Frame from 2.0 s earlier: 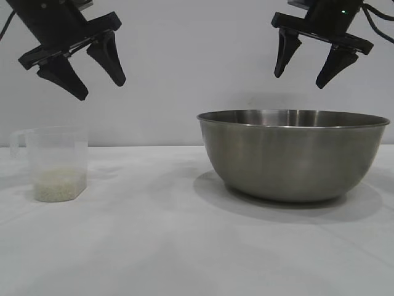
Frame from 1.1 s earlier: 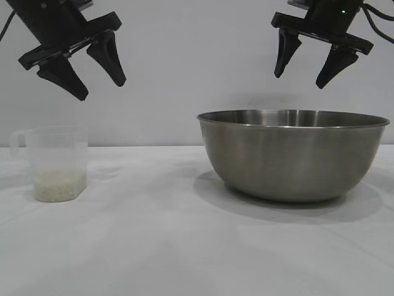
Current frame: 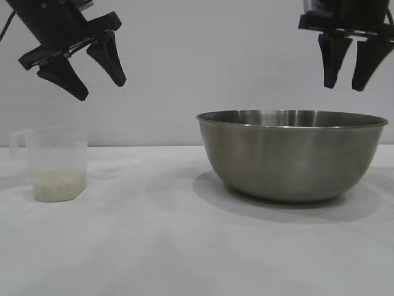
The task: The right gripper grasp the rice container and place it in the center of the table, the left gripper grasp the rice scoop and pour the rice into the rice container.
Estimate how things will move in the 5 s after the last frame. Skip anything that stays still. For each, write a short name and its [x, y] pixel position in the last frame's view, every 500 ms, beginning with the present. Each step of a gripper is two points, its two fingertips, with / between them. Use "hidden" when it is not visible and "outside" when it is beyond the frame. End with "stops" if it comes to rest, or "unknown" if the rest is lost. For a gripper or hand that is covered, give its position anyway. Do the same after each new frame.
stainless steel bowl: [293, 155] [293, 155] [293, 155] [259, 155] [217, 161] stops
robot's right gripper: [331, 92]/[352, 94] [352, 125]/[375, 127] [351, 163]/[365, 165] [335, 165]/[335, 165] [291, 166]/[291, 166] [267, 150]/[294, 156] [275, 100]/[303, 100] [326, 66]/[356, 64] outside outside outside

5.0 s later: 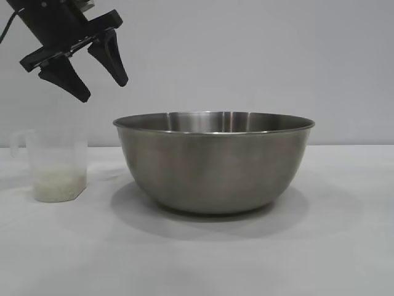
robot's left gripper: [98, 102]/[122, 91] [98, 102]/[121, 91] [98, 102]/[121, 91] [96, 99]/[120, 89] [46, 63]/[72, 57] [1, 46]/[29, 39] outside outside outside outside outside

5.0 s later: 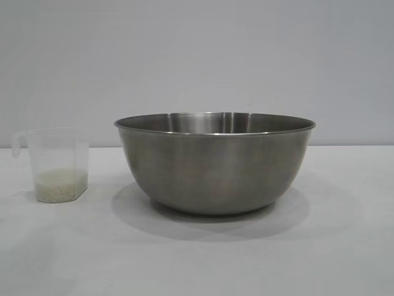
clear plastic measuring cup: [55, 163] [55, 163] [55, 163] [55, 163] [55, 163] [55, 163] [67, 162] [75, 163] [83, 163] stops
white rice: [60, 185] [60, 185] [60, 185] [60, 185] [60, 185] [60, 185] [70, 183] [76, 183] [84, 183] stops
robot's left gripper: outside outside outside outside outside/[8, 159] outside/[15, 166] [18, 150]/[34, 147] [53, 163]/[56, 163] [62, 162]/[62, 162] [60, 162]/[64, 162] [60, 158]/[65, 158]

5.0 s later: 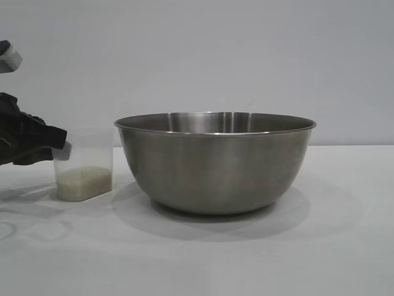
clear plastic measuring cup: [83, 163] [88, 158] [98, 78] [133, 33] [159, 28] [176, 43] [191, 60] [198, 66] [198, 65] [201, 54] [205, 46]
white rice: [84, 183] [89, 177] [100, 96] [133, 53] [158, 47] [173, 60] [187, 75] [198, 99] hidden hidden hidden
robot's left gripper: [60, 158]/[65, 158] [67, 148]/[67, 148] [80, 66]/[80, 66] outside outside [202, 13]/[202, 13] [205, 36]/[205, 36] [217, 32]/[217, 32] [223, 29]/[223, 29] [232, 17]/[232, 17] [237, 3]/[237, 3]

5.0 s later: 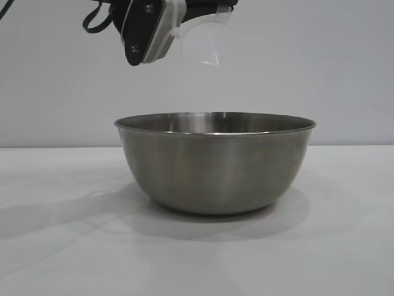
clear plastic measuring cup: [204, 47] [217, 32] [211, 24] [149, 38] [97, 85] [73, 138] [68, 160] stops
robot's left gripper: [237, 3]/[237, 3] [232, 0]/[232, 0] outside [145, 25]/[145, 25] [61, 87]/[61, 87] [34, 136]/[34, 136] [32, 172]/[32, 172] outside/[22, 184] outside outside/[3, 168] [15, 131]/[42, 129]

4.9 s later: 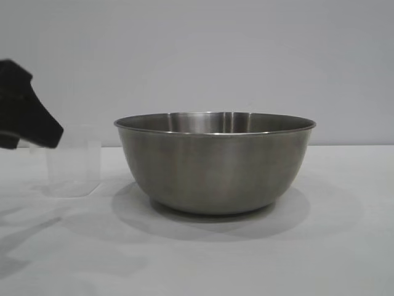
robot's left gripper: [22, 149]/[49, 146] outside outside stops

